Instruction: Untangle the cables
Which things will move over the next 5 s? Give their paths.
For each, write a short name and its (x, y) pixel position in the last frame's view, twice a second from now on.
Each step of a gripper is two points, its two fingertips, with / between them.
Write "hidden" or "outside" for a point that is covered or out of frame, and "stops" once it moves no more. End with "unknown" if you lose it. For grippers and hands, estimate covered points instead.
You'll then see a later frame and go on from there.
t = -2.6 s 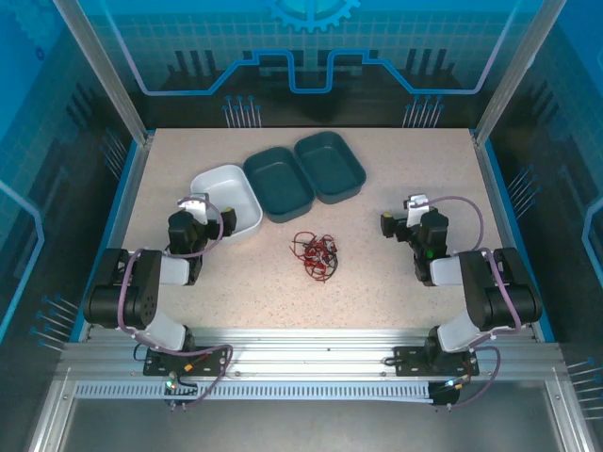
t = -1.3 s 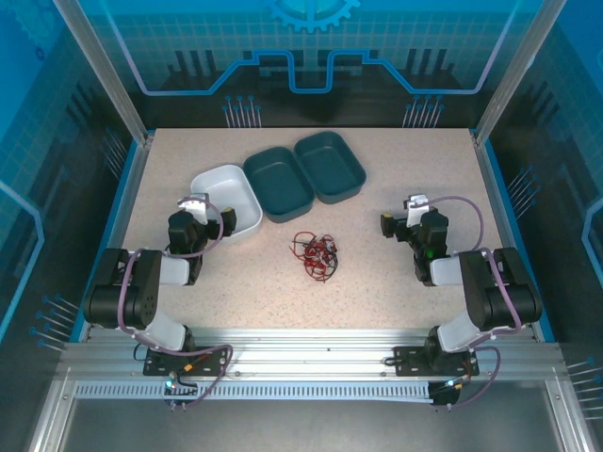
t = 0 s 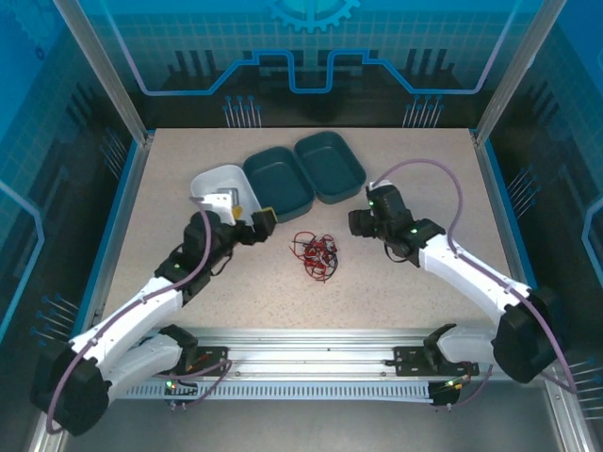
red cable: (318, 256) (318, 256) (319, 256) (323, 255) (335, 250) (340, 249) (342, 250) (347, 251) (342, 257) stops
red cable: (311, 250) (311, 250) (311, 250) (315, 250) (329, 246) (329, 247) (324, 248) (320, 249) (315, 252) stops
tangled cable bundle: (318, 256) (318, 256) (318, 256) (321, 255) (333, 249) (336, 249) (337, 251) (339, 257) (335, 260) stops
robot's left gripper: (241, 209)/(270, 210) (278, 237)/(306, 243) (285, 246)/(302, 247) (288, 251)/(291, 251) (281, 245)/(281, 245) (265, 236)/(265, 236) (239, 229)/(240, 229) (240, 234)/(240, 234) (252, 240)/(252, 240) (257, 241)/(257, 241) (257, 241)/(258, 241)
robot's right gripper: (357, 216)/(384, 213) (340, 239)/(351, 239) (332, 246)/(339, 246) (336, 244)/(337, 244) (354, 237)/(355, 237) (368, 237)/(370, 237) (382, 238)/(383, 239) (393, 234)/(395, 234) (381, 239)/(392, 239) (372, 244)/(383, 246) (365, 250)/(373, 251)

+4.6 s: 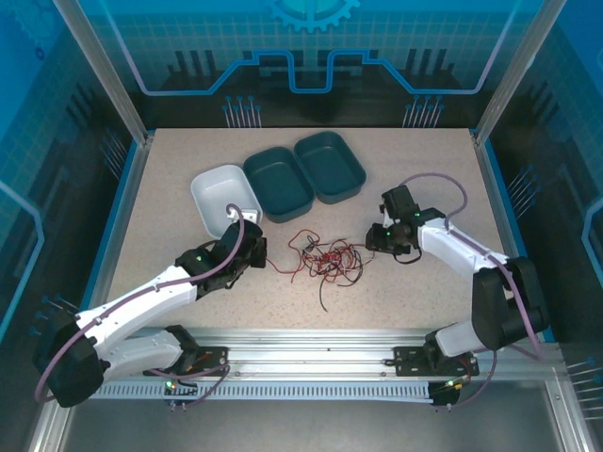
red cable: (341, 258) (341, 258) (341, 258) (341, 258) (341, 258) (341, 258) (344, 255) (352, 239) (362, 216) (370, 191) (384, 158)
robot's right gripper: (371, 245)/(382, 247) (364, 249)/(373, 250) (361, 244)/(371, 245) (364, 240)/(374, 240) (364, 247)/(375, 247) (360, 249)/(371, 249) (368, 241)/(368, 241) (378, 213)/(379, 213) (388, 180)/(389, 180) (403, 144)/(403, 144) (420, 97)/(421, 97)

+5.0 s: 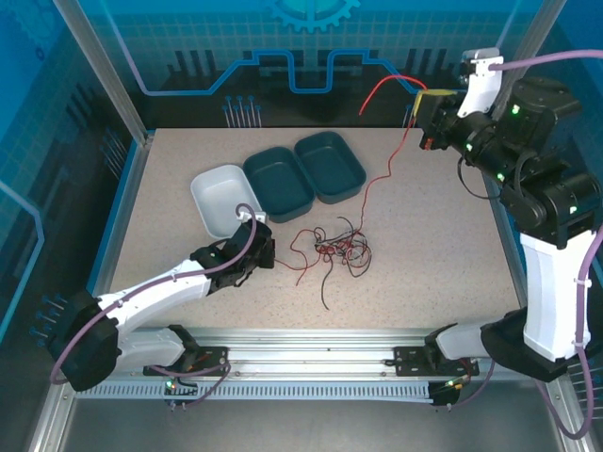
red cable: (384, 158) (376, 137) (365, 112) (342, 99) (330, 103) (334, 127) (354, 134) (350, 142) (332, 158) (327, 170) (327, 172)
robot's left gripper: (266, 245)/(266, 245) (266, 246)/(266, 246) (269, 245)/(270, 245) (273, 244)/(273, 244) (275, 246)/(275, 246) (276, 245)/(277, 246) (276, 246)/(277, 246) (276, 246)/(277, 246) (276, 246)/(277, 246) (276, 245)/(277, 245) (278, 235)/(279, 235)
robot's right gripper: (420, 96)/(421, 96) (431, 67)/(431, 67) (417, 52)/(418, 52) (364, 48)/(365, 48) (357, 55)/(358, 55) (365, 80)/(366, 80) (392, 86)/(393, 85) (365, 111)/(366, 111) (350, 136)/(350, 136) (341, 156)/(341, 156) (334, 166)/(346, 163)

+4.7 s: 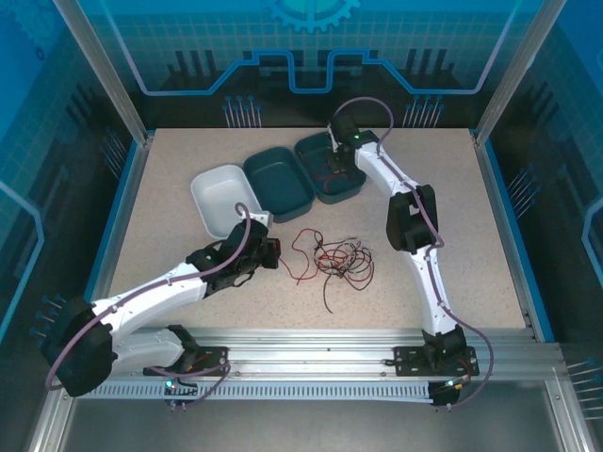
red cable: (314, 264) (315, 252) (317, 240) (317, 230) (315, 221) (315, 214) (315, 205) (315, 197) (314, 192) (326, 177) (333, 156)
robot's left gripper: (276, 245)/(276, 245) (282, 226)/(283, 226) (297, 193)/(297, 193) (306, 161)/(307, 161) (310, 151)/(310, 151) (309, 140)/(309, 140) (310, 132)/(311, 132) (312, 121)/(312, 122) (309, 120)/(310, 120) (302, 114)/(302, 114) (305, 106)/(305, 106)
robot's right gripper: (335, 166)/(341, 165) (341, 157)/(355, 154) (339, 208)/(354, 202) (336, 231)/(348, 222) (338, 238)/(350, 228) (317, 238)/(327, 229) (307, 243)/(315, 234) (301, 245)/(308, 237) (304, 236)/(304, 235) (321, 215)/(322, 214) (349, 196)/(350, 196)

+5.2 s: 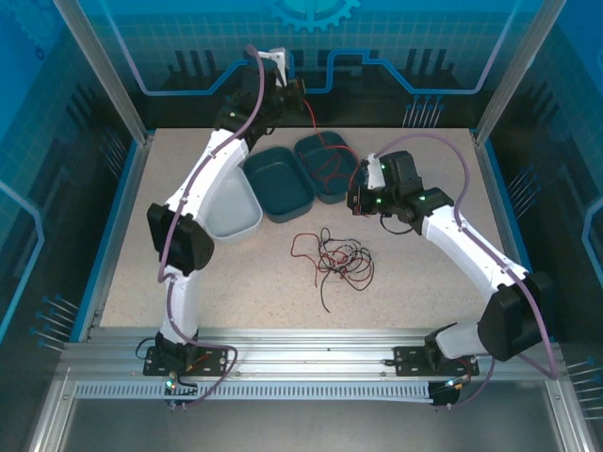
red cable: (334, 147) (333, 156) (332, 166) (330, 169) (333, 171) (335, 172) (331, 172) stops
robot's left gripper: (298, 86)/(299, 86) (305, 108)/(305, 107) (314, 143)/(316, 143) (311, 142)/(323, 142) (298, 124)/(327, 124) (274, 146)/(304, 145) (251, 171)/(282, 168) (249, 196)/(278, 191) (249, 210)/(277, 204) (247, 208)/(275, 202) (235, 214)/(264, 206)
robot's right gripper: (348, 199)/(349, 199) (336, 172)/(336, 172) (334, 170)/(336, 170) (336, 174)/(343, 175) (346, 162)/(355, 162) (372, 168)/(385, 170) (364, 164)/(370, 164) (340, 163)/(341, 163) (344, 178)/(347, 177) (346, 165)/(358, 161) (325, 226)/(337, 221)

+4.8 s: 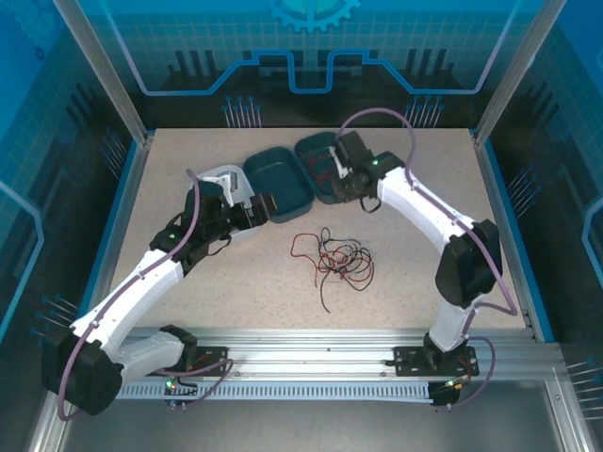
red cable: (316, 255) (316, 255) (316, 255) (319, 250) (323, 243) (328, 236) (356, 214) (372, 191) (375, 174) (374, 144) (352, 148)
robot's left gripper: (242, 209)/(271, 202) (222, 229)/(250, 216) (209, 237)/(236, 220) (207, 236)/(234, 219) (208, 236)/(234, 219) (226, 220)/(250, 205) (249, 218)/(275, 210) (283, 211)/(308, 214) (291, 216)/(316, 224) (266, 206)/(296, 214) (242, 211)/(276, 215)
robot's right gripper: (339, 192)/(351, 189) (311, 256)/(323, 249) (299, 263)/(310, 252) (307, 262)/(312, 256) (308, 248)/(308, 248) (331, 216)/(331, 216) (370, 182)/(370, 182) (389, 162)/(390, 161) (385, 141)/(386, 141) (382, 113)/(383, 113) (364, 110)/(365, 110)

